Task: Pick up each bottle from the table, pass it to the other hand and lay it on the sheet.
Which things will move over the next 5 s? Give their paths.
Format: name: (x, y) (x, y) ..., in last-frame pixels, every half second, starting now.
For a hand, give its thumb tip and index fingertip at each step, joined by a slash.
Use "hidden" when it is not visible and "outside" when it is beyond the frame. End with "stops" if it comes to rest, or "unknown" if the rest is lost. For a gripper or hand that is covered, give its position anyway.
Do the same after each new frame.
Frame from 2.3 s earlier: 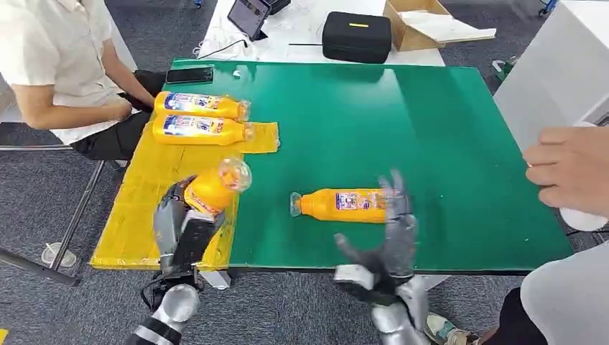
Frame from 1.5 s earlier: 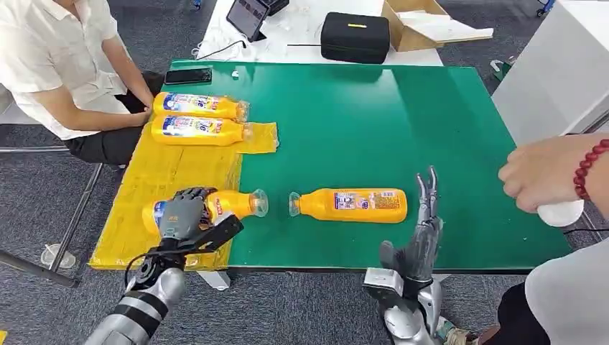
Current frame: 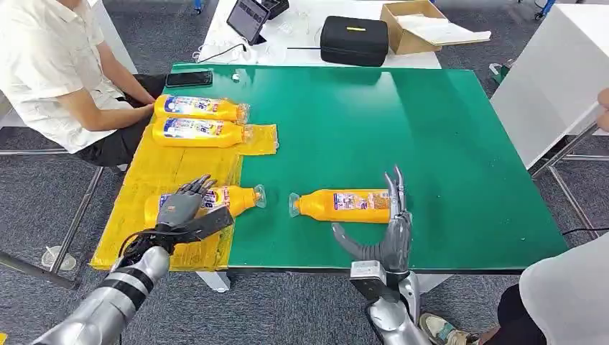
orange detergent bottle: (203, 207) (203, 207) (203, 207) (203, 207) (203, 207) (203, 207) (203, 207) (193, 167) (188, 151) stops
orange detergent bottle: (351, 205) (351, 205) (351, 205) (351, 205) (351, 205) (351, 205) (351, 205) (350, 203) (349, 199) (355, 195) (357, 188)
left robot hand: (225, 215)/(216, 180) (230, 221)/(214, 170) (232, 220)/(204, 164) (252, 218)/(215, 166) (277, 215)/(231, 170) (312, 232)/(276, 175) (324, 239)/(290, 180) (328, 245)/(296, 186) (329, 246)/(299, 187) (327, 247)/(298, 186) (315, 241)/(282, 185)
right robot hand: (334, 224)/(386, 173) (346, 230)/(399, 182) (344, 238)/(386, 192) (365, 236)/(390, 190) (392, 232)/(400, 184) (361, 226)/(370, 177) (358, 224)/(366, 173) (363, 223)/(372, 177) (366, 218)/(375, 181) (367, 206)/(377, 182) (375, 218)/(385, 184)
seated person's left hand (as seen in image): (152, 107)/(153, 114) (151, 107)/(152, 114) (149, 111)/(150, 117) (150, 109)/(151, 116) (152, 106)/(152, 113) (154, 94)/(157, 102) (181, 178)/(179, 204) (162, 145)/(170, 159) (121, 125)/(127, 138) (148, 102)/(152, 110) (146, 105)/(148, 112)
operator's hand with red bracelet: (603, 93)/(599, 100) outside outside outside outside outside (604, 13)/(586, 11) (596, 34)/(577, 26) (584, 49)/(570, 35) (599, 31)/(580, 34) outside

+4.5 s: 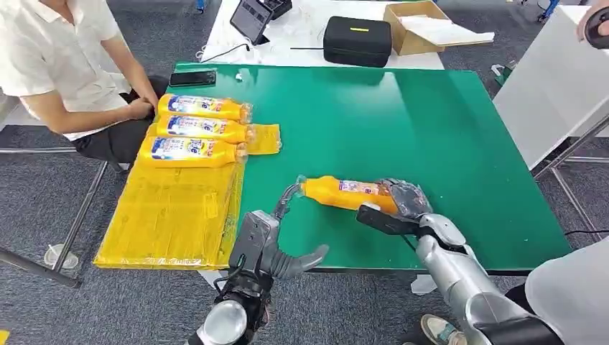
orange detergent bottle: (355, 195) (357, 188) (352, 197) (322, 198) (288, 203) (275, 203) (262, 202) (245, 197) (228, 192) (219, 202) (195, 206)
left robot hand: (327, 247)/(298, 186) (315, 241)/(282, 185) (301, 255)/(268, 202) (297, 246)/(262, 199) (296, 231)/(260, 193) (292, 220)/(259, 188) (287, 209)/(257, 183) (271, 202)/(239, 175) (250, 202)/(218, 170) (236, 212)/(225, 179) (210, 215)/(213, 182)
right robot hand: (367, 206)/(377, 182) (375, 218)/(385, 184) (365, 230)/(375, 193) (341, 235)/(348, 192) (312, 245)/(320, 194) (299, 255)/(309, 197) (285, 266)/(298, 199) (306, 259)/(323, 200) (351, 243)/(370, 198) (386, 235)/(402, 189) (362, 233)/(404, 193)
seated person's right hand (as seen in image): (160, 105)/(156, 114) (156, 104)/(152, 111) (156, 100)/(152, 107) (156, 103)/(151, 111) (155, 105)/(151, 114) (155, 102)/(151, 110) (155, 99)/(152, 106) (169, 62)/(170, 64) (197, 17)/(204, 10) (239, 27)/(247, 15) (244, 30)/(253, 17)
operator's hand with red bracelet: (599, 31)/(580, 34) outside outside outside outside outside outside outside (554, 91)/(533, 112) (500, 95)/(486, 113) (501, 99)/(489, 116)

